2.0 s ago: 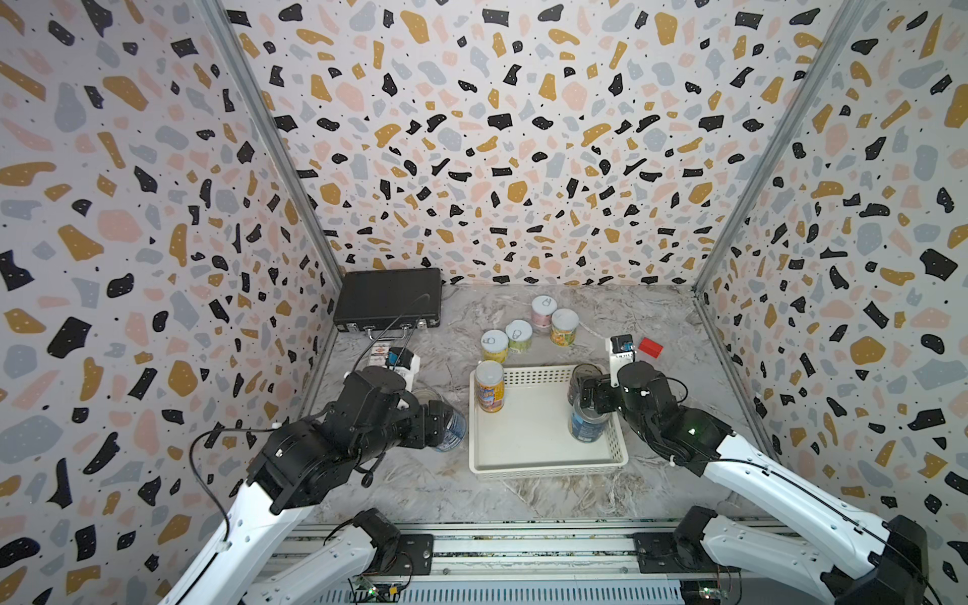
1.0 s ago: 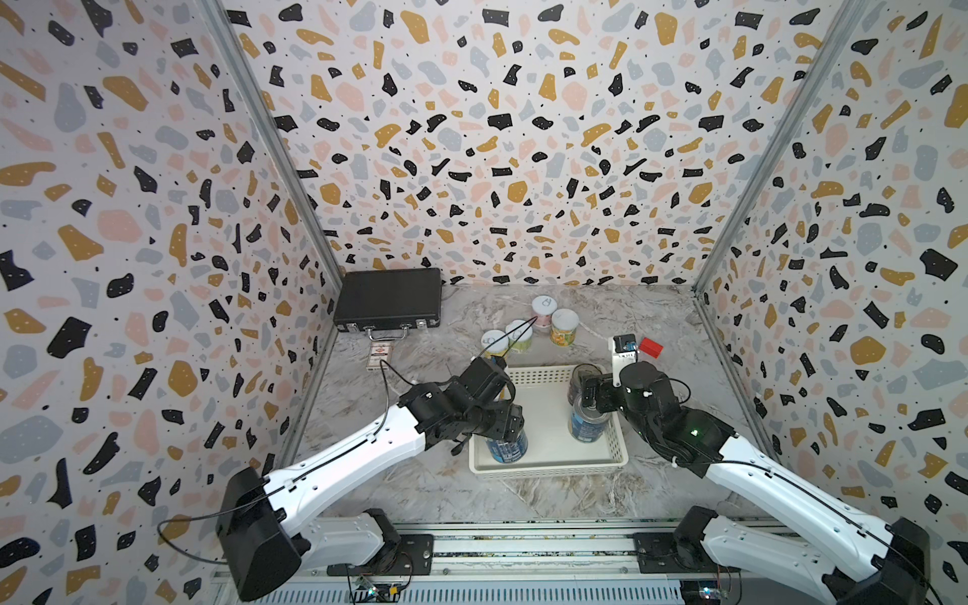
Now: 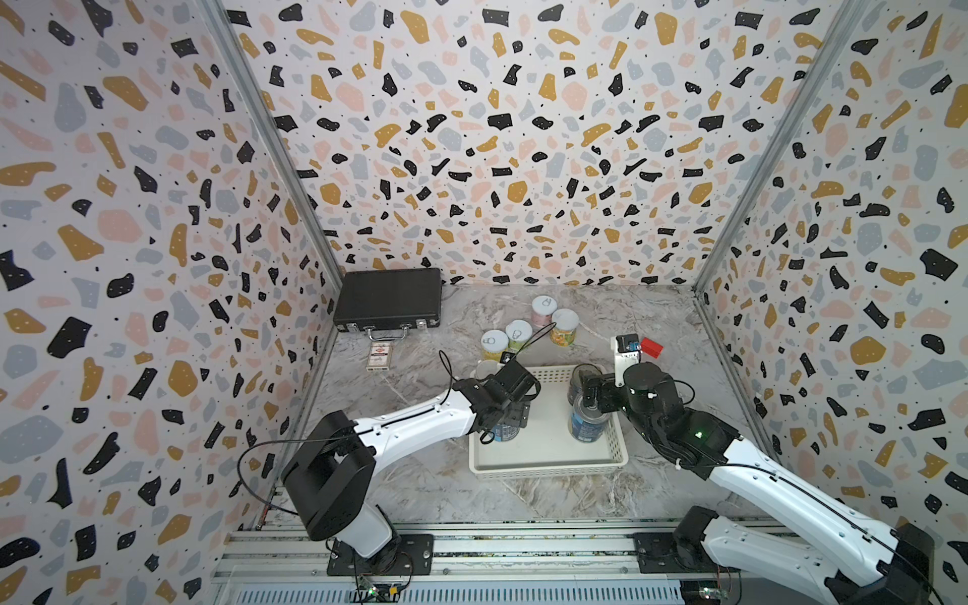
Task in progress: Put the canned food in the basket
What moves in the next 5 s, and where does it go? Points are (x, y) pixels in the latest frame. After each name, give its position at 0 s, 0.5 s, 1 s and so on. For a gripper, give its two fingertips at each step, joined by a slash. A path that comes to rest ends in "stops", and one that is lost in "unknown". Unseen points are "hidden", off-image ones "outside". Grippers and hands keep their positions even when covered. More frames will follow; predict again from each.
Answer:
robot's left gripper: (487, 400)/(521, 407) (477, 400)/(511, 403) (463, 392)/(503, 393) (451, 377)/(495, 375) (387, 385)/(427, 364) (386, 386)/(425, 364) (390, 386)/(429, 364) stops
robot's right gripper: (580, 371)/(620, 368) (579, 372)/(619, 369) (579, 372)/(619, 369) (580, 372)/(619, 369) (596, 362)/(638, 366) (604, 352)/(647, 354) (575, 314)/(612, 317) (557, 320)/(589, 321) (547, 328)/(578, 327) (549, 321)/(572, 319) (549, 322)/(572, 320)

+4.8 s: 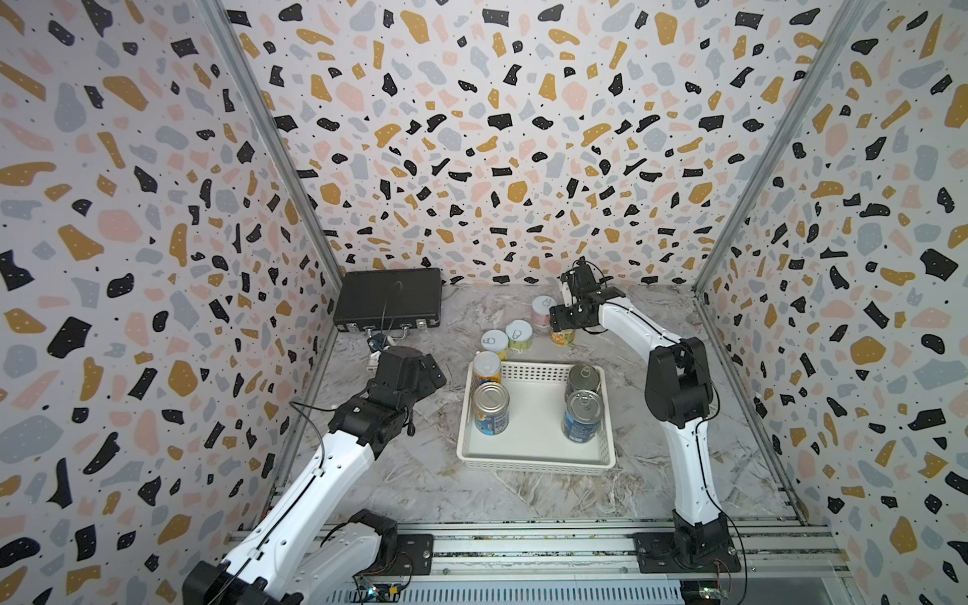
small orange can: (563, 325) (569, 313) (573, 312) (572, 333) (566, 377) (560, 419) (568, 432) (577, 444) (584, 446) stops
robot's right gripper: (549, 321)/(572, 319) (553, 313)/(577, 312) (569, 299)/(595, 300) (560, 320)/(589, 317) (555, 378)/(582, 369) (548, 418)/(574, 406) (551, 439)/(576, 426) (561, 444)/(588, 432) (567, 450)/(594, 440) (567, 454)/(595, 444) (569, 450)/(602, 438)

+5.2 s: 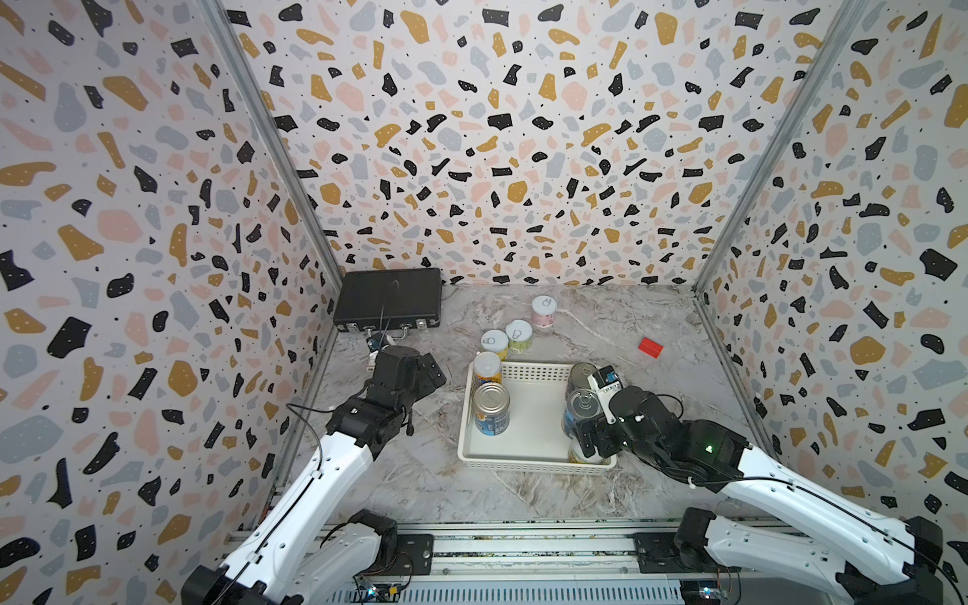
robot's left gripper: (397, 384)/(434, 363) (409, 378)/(446, 359) (429, 348)/(465, 331) (447, 331)/(483, 318) (474, 320)/(509, 316) (492, 318)/(526, 320) (507, 322)/(538, 331) (509, 329)/(539, 342) (512, 330)/(535, 341) (511, 327)/(534, 338) (506, 298)/(534, 306)
robot's right gripper: (567, 425)/(602, 412) (559, 381)/(596, 366) (586, 373)/(628, 363) (592, 370)/(634, 362) (592, 370)/(634, 364) (591, 371)/(633, 365) (585, 373)/(627, 366) stops

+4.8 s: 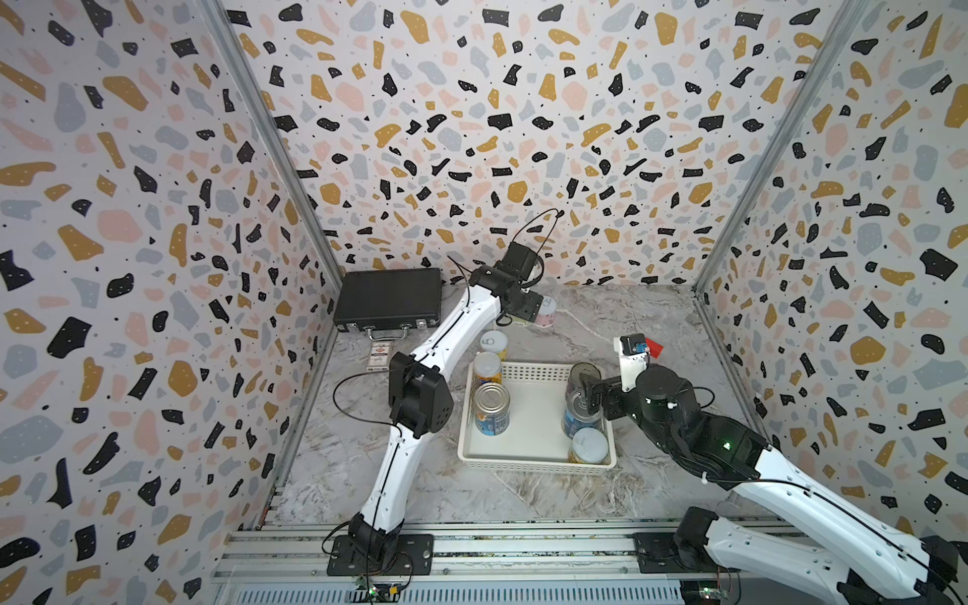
robot's left gripper: (513, 301)/(538, 311) (490, 316)/(521, 324) (465, 361)/(501, 370) (449, 416)/(484, 426) (463, 430)/(496, 441) (480, 430)/(511, 441) (475, 429)/(506, 439) (470, 426)/(501, 437) (473, 436)/(503, 445) (474, 436)/(507, 445) (470, 431)/(510, 440)

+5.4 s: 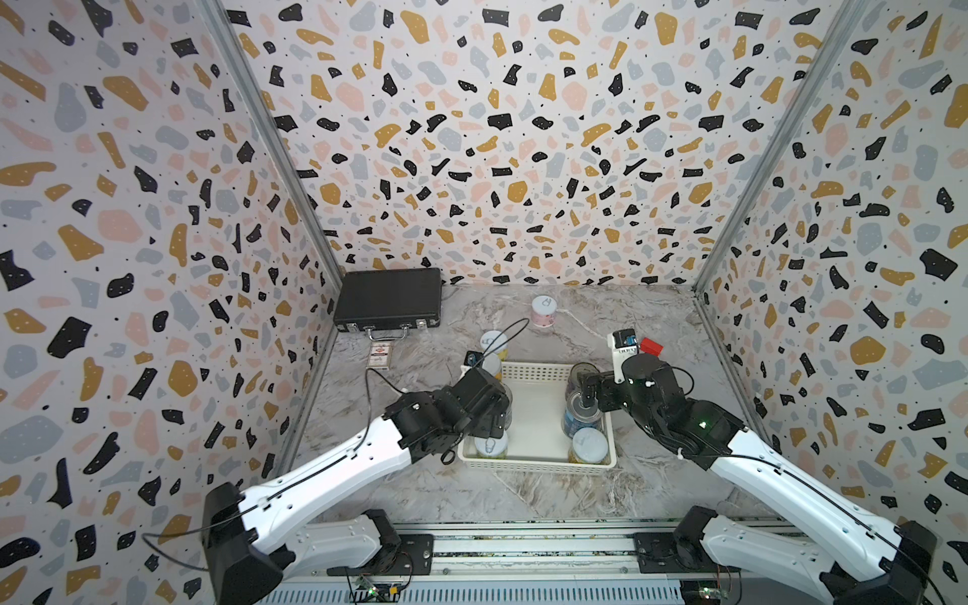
small pink can: (543, 313) (543, 313) (543, 313) (543, 313) (543, 313) (543, 313) (543, 313) (545, 312) (548, 312) (566, 293) (563, 318)
robot's left gripper: (454, 403)/(499, 410) (404, 381)/(445, 366) stops
robot's right gripper: (578, 373)/(617, 370) (571, 346)/(610, 345) (561, 296)/(596, 302) (548, 294)/(579, 295) (536, 304)/(564, 303) (529, 301)/(555, 300) (526, 313)/(550, 311) (529, 311)/(551, 309) (534, 310)/(555, 308) (551, 291)/(575, 289) (550, 323)/(577, 318)

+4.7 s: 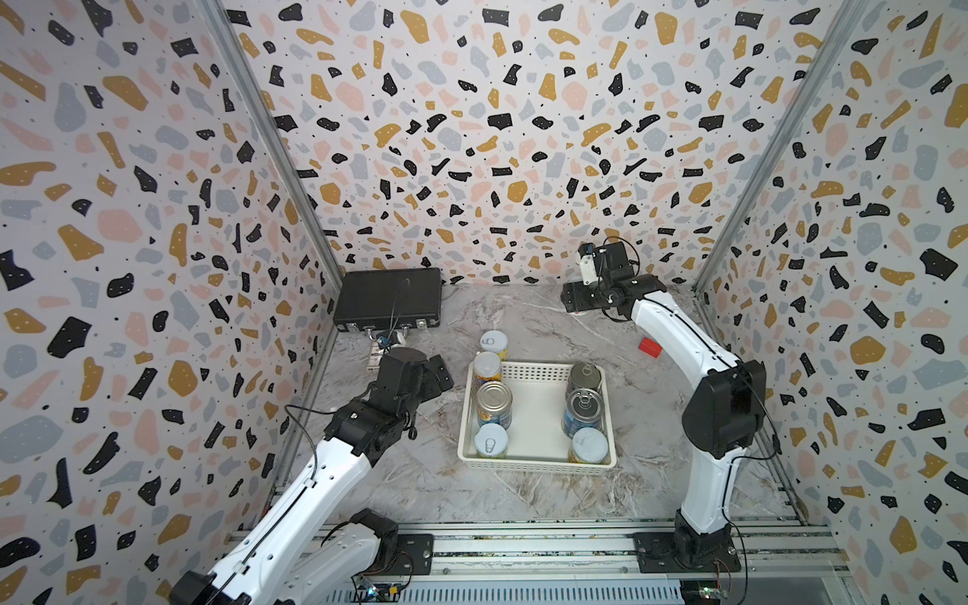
small pink can: (575, 298) (555, 331) (560, 371) (548, 389) stops
robot's right gripper: (560, 296)/(585, 294) (539, 333)/(567, 325) (540, 374)/(568, 365) (528, 392)/(554, 381) (518, 396)/(543, 385) (516, 397)/(541, 387) (522, 394)/(547, 385) (521, 398)/(549, 387) (526, 398)/(550, 389) (526, 399)/(555, 387) (523, 393)/(554, 382)

